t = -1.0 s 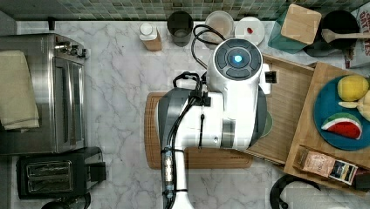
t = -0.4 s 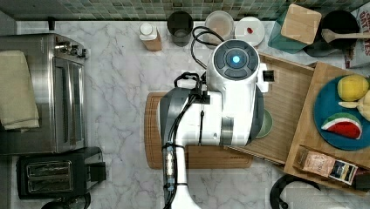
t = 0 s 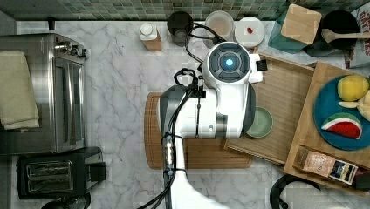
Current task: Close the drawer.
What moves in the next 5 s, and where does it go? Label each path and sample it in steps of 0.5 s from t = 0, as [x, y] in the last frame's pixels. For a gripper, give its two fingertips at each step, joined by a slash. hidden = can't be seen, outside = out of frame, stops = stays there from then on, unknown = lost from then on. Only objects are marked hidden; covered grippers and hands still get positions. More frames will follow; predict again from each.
wooden drawer: [271, 108] [271, 108] [271, 108] [271, 108] [274, 109] [276, 110] [287, 113] [306, 118] [324, 124] [330, 126] [330, 126]
small green bowl: [257, 122] [257, 122] [257, 122] [257, 122] [260, 123] [263, 124] [273, 127] [288, 132] hidden hidden hidden
gripper: [220, 85]/[215, 81] [215, 86]/[211, 84] [216, 88]/[212, 86] [215, 90]/[210, 88] [215, 90]/[211, 88] [225, 95]/[220, 94] [240, 97]/[236, 96] [262, 104]/[258, 103] [283, 108]/[278, 108] stops

